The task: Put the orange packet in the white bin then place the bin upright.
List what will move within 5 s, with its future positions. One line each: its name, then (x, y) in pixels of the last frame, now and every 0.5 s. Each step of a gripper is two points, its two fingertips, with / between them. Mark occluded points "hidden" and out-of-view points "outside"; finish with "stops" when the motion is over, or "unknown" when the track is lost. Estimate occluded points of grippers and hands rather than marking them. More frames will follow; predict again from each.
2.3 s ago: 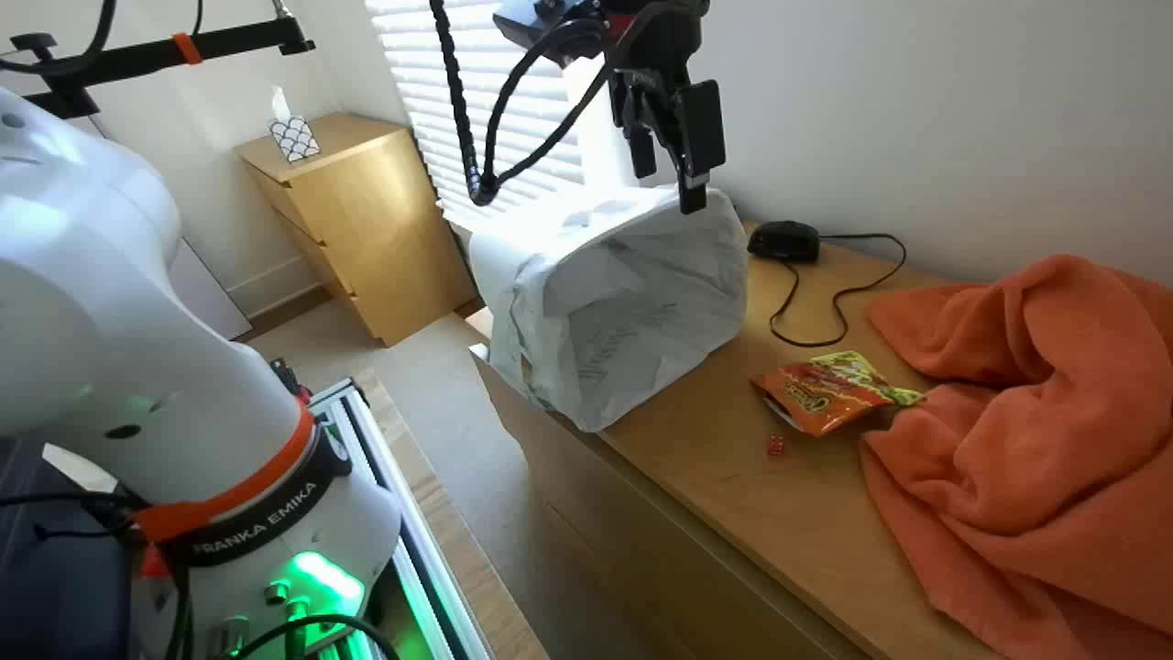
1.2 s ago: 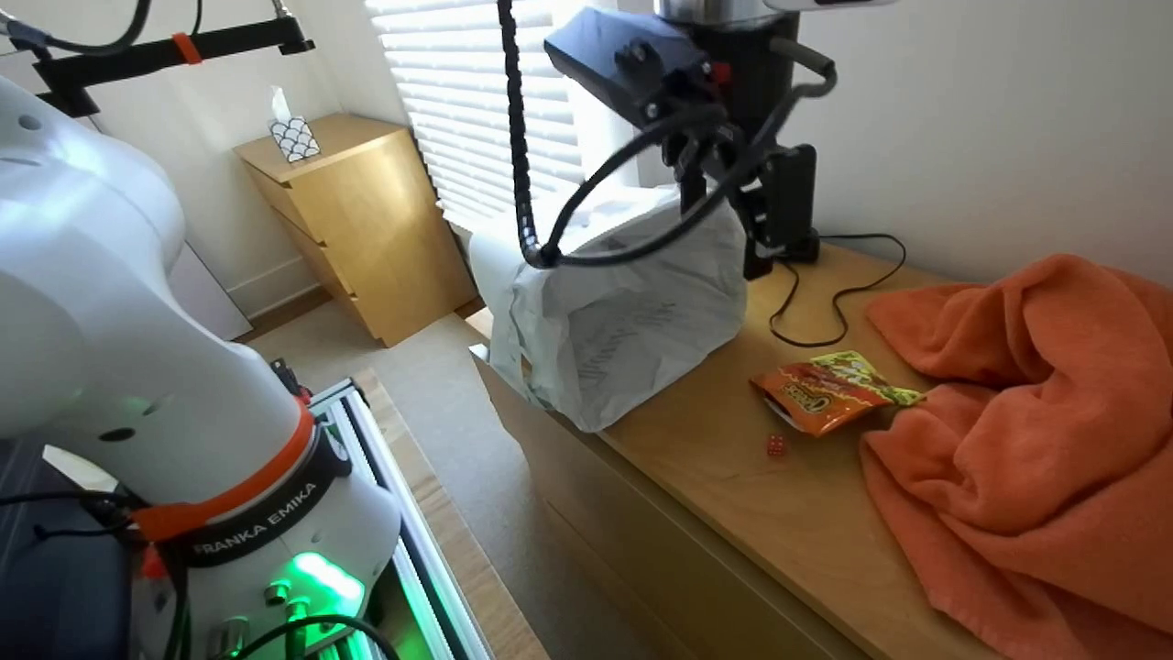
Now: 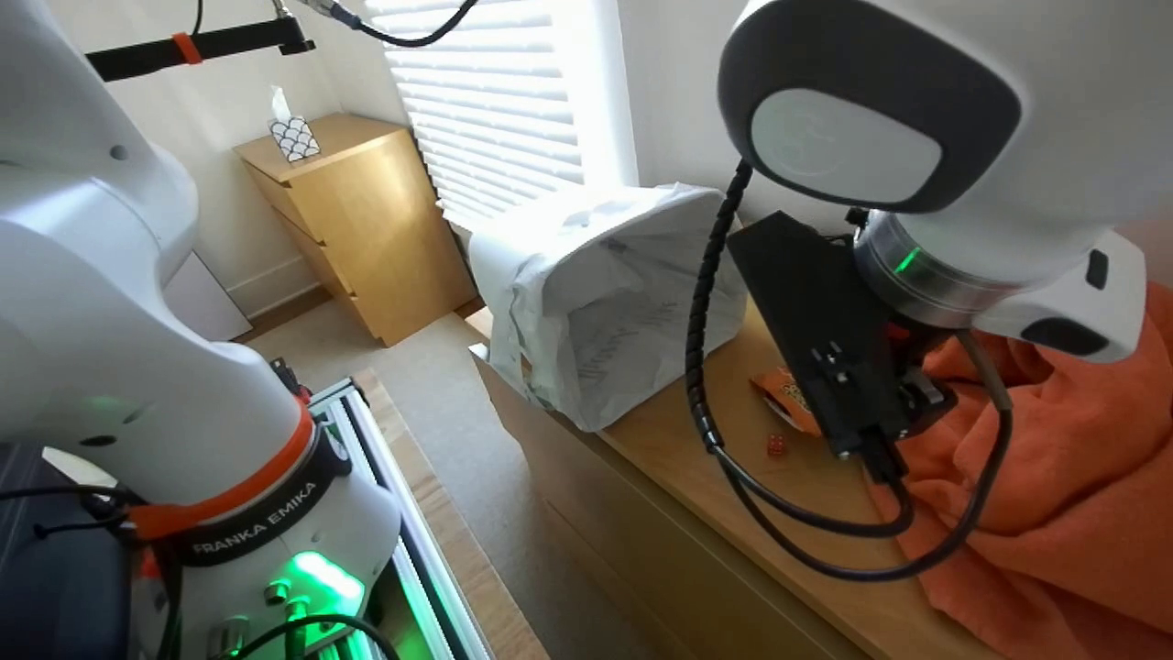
orange snack packet: (828, 392) (828, 392) (832, 385) (838, 374) (825, 348) (772, 339) (718, 341) (683, 331) (672, 325) (652, 312) (632, 300)
gripper: (851, 414)/(803, 328) (850, 424)/(809, 345) (840, 421)/(820, 380) (843, 404)/(843, 403) (835, 361)/(835, 360) (784, 349)/(783, 348) (733, 359)/(732, 358) (696, 338)/(696, 338) (692, 338)/(692, 337) (668, 322)/(667, 321) (651, 310)/(651, 309)

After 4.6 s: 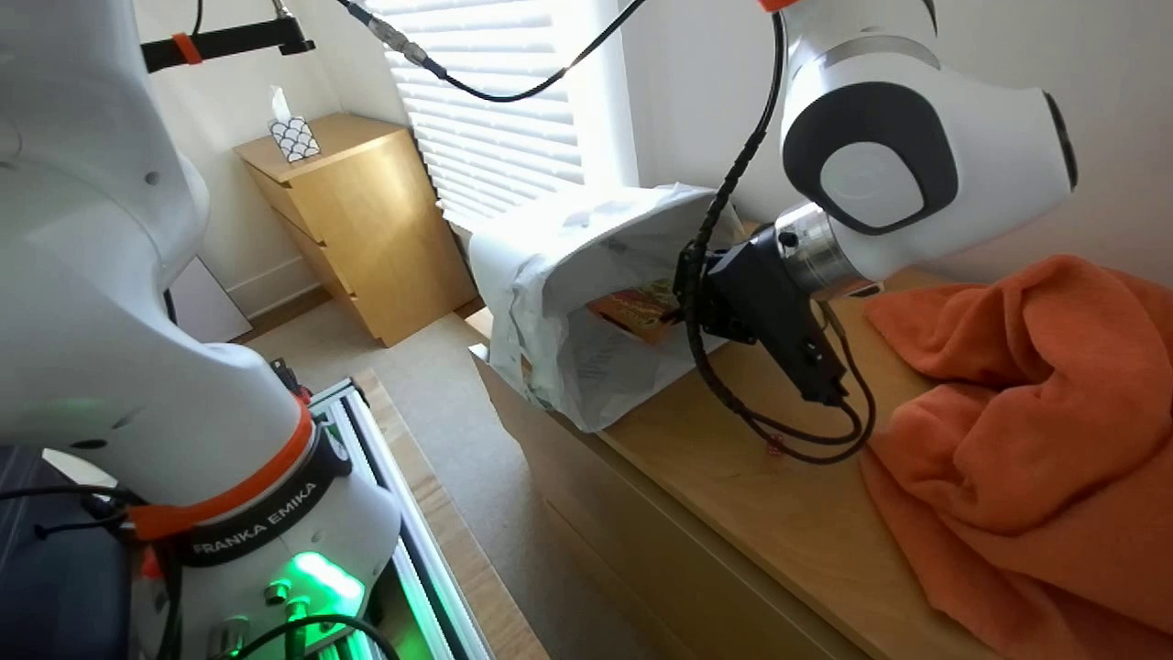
gripper: (664, 319)/(663, 318) (648, 309)/(647, 308) (654, 313)/(634, 288) (674, 345)/(631, 290) (700, 359)/(647, 299) (721, 310)/(661, 246) (705, 254)/(654, 184) (675, 243)/(645, 168) (657, 237)/(643, 194) (654, 211)/(650, 202) (658, 193)/(654, 185)

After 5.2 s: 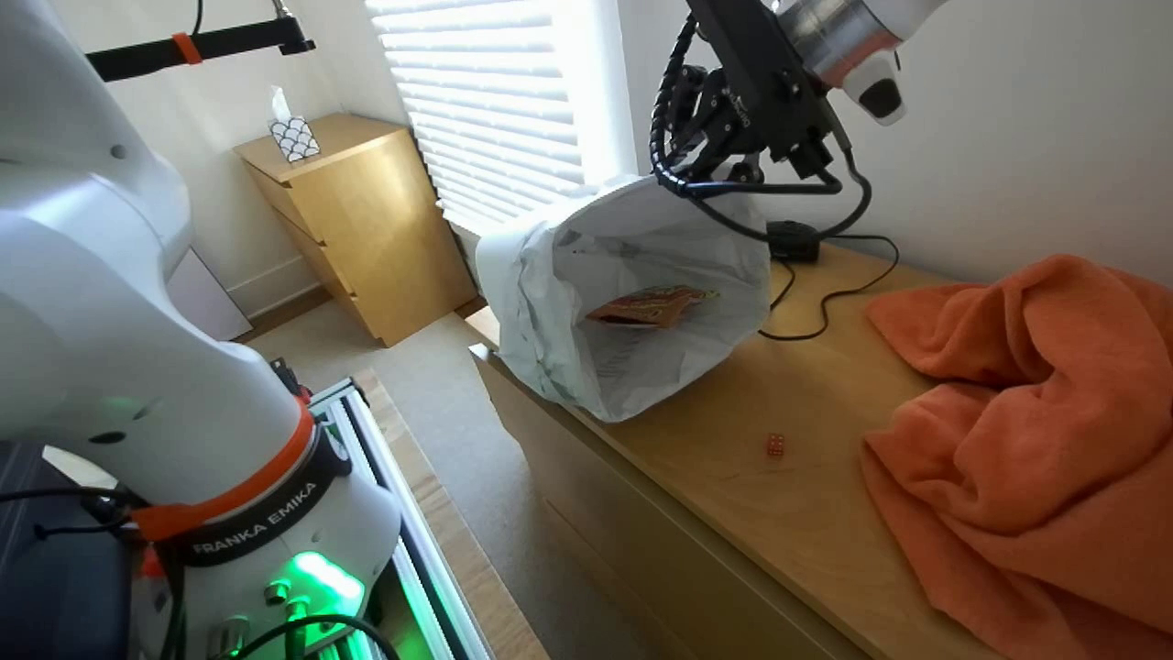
orange snack packet: (649, 306) (660, 296) (672, 286) (691, 267) (714, 248) (737, 233) (729, 233) hidden hidden hidden hidden
white bin with plastic liner: (621, 288) (630, 274) (638, 260) (649, 238) (663, 220) (683, 207) (691, 209) (683, 213) (676, 217) (671, 219) (664, 218)
gripper: (661, 187)/(657, 180) (665, 159)/(660, 153) (666, 154)/(660, 147) (658, 126)/(652, 122) (661, 107)/(654, 104) (672, 97)/(665, 96) (673, 97)/(666, 97) (666, 105)/(659, 106) (672, 118)/(636, 120) (688, 104)/(624, 109) (700, 72)/(634, 79)

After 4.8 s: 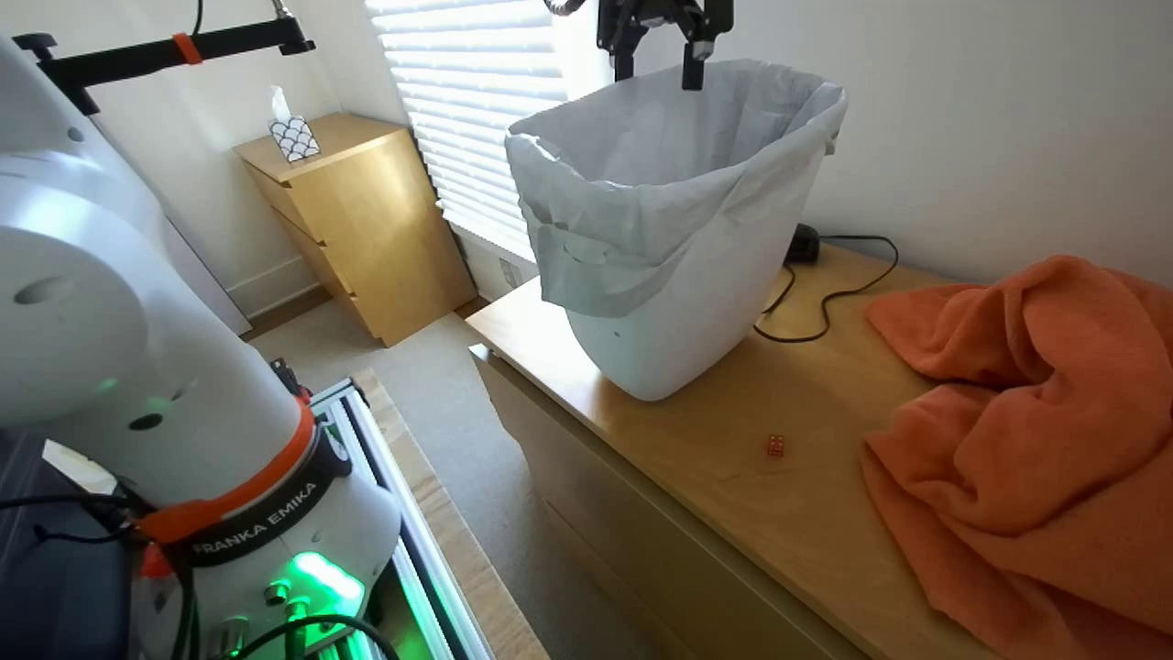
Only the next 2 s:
gripper: (693, 86)/(628, 93) (712, 51)/(644, 60) (717, 40)/(649, 47) outside outside

